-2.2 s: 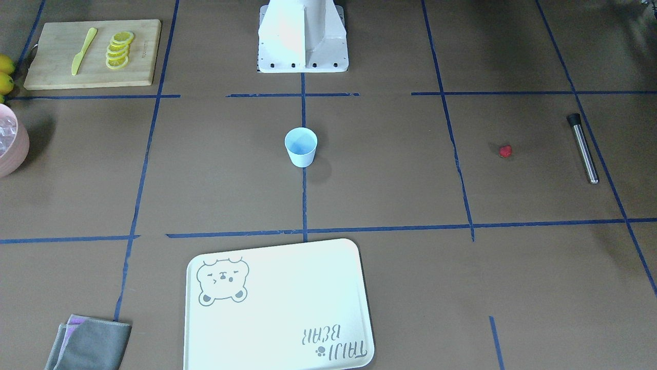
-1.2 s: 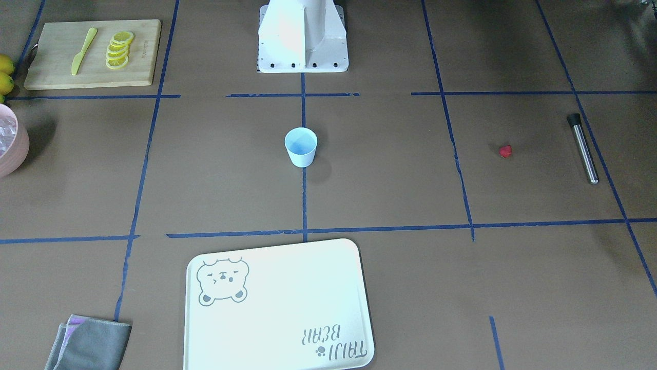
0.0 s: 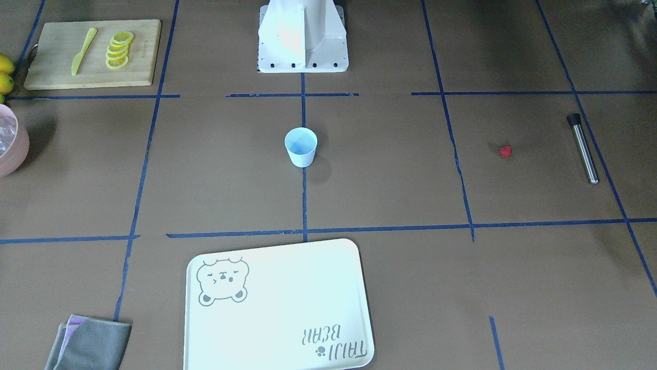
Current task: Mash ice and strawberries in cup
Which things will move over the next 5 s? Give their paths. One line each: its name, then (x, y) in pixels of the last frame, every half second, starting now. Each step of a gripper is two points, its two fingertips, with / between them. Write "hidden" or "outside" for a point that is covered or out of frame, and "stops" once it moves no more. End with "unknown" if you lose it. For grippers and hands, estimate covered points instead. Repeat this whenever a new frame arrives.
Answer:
clear ice cube: hidden hidden hidden hidden hidden hidden hidden hidden hidden (72, 143) (173, 139)
robot's right gripper: outside outside outside outside outside outside outside outside outside (94, 141)/(82, 145) (189, 135)/(178, 138)

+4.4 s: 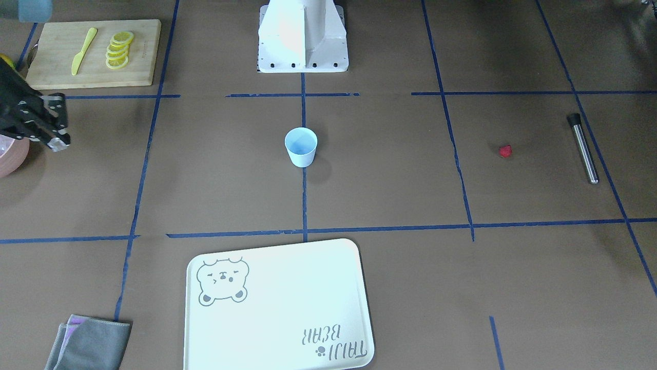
clear ice cube: (59, 144) (159, 140) (235, 137) (262, 136) (288, 136) (300, 140) (300, 147) (301, 153) stops
robot's right gripper: (80, 142)/(67, 146) (178, 135)/(166, 139) (258, 139)/(247, 141) (295, 135)/(285, 136) (301, 134)/(291, 135) (305, 138)/(295, 138) (314, 135)/(288, 137) (315, 132)/(277, 135) (252, 122)/(211, 130) (131, 118)/(84, 132) (13, 105)/outside

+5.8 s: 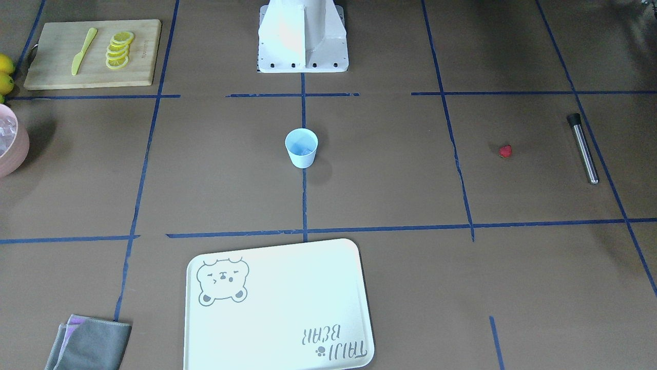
robot's right gripper: outside outside outside outside outside outside outside outside outside (89, 146)/(77, 148) (222, 133)/(212, 134)

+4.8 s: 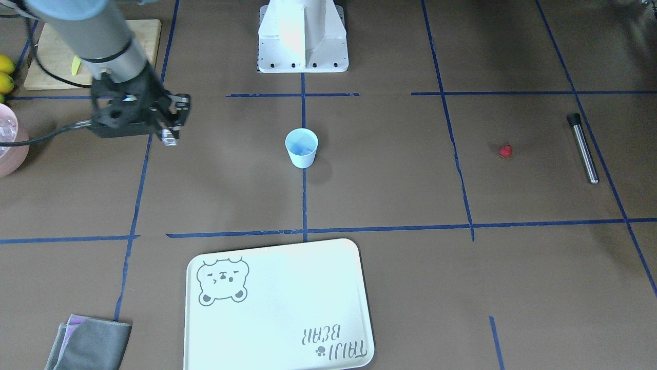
clear ice cube: (169, 138) (213, 138) (256, 138) (300, 138) (301, 142) (301, 146) stops
robot's right gripper: (186, 135)/(175, 136) (279, 140)/(270, 140) (303, 141)/(294, 141) (306, 136)/(298, 136) (317, 135)/(288, 135) (294, 138)/(254, 139) (177, 145)/(133, 152) (40, 129)/outside outside outside outside

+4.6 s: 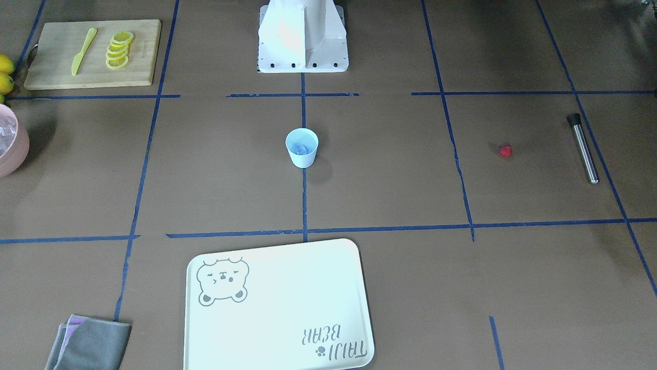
clear ice cube: hidden hidden hidden hidden hidden hidden hidden hidden (48, 157) (119, 150) (221, 138)
robot's right gripper: outside outside outside outside outside outside outside outside (25, 149)/(15, 152) (148, 155)/(138, 157) (253, 131)/(244, 132)

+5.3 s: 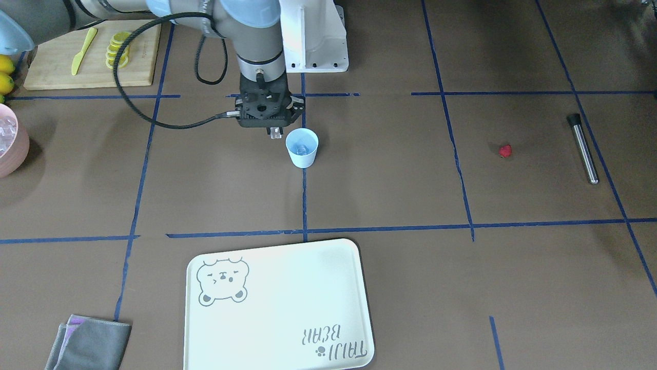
clear ice cube: (275, 133) (285, 139) (295, 144) (303, 149) stops
robot's left gripper: outside/(656, 96) outside/(656, 97) outside/(656, 97) outside/(656, 97) outside outside outside outside outside/(653, 125) (601, 132)/(563, 128) (552, 142)/(517, 139)
robot's right gripper: (289, 132)/(280, 132) (304, 136)/(295, 136) (311, 136)/(290, 136) (319, 134)/(280, 135) (268, 154)/(224, 153) (123, 172)/(72, 179) outside outside outside stops

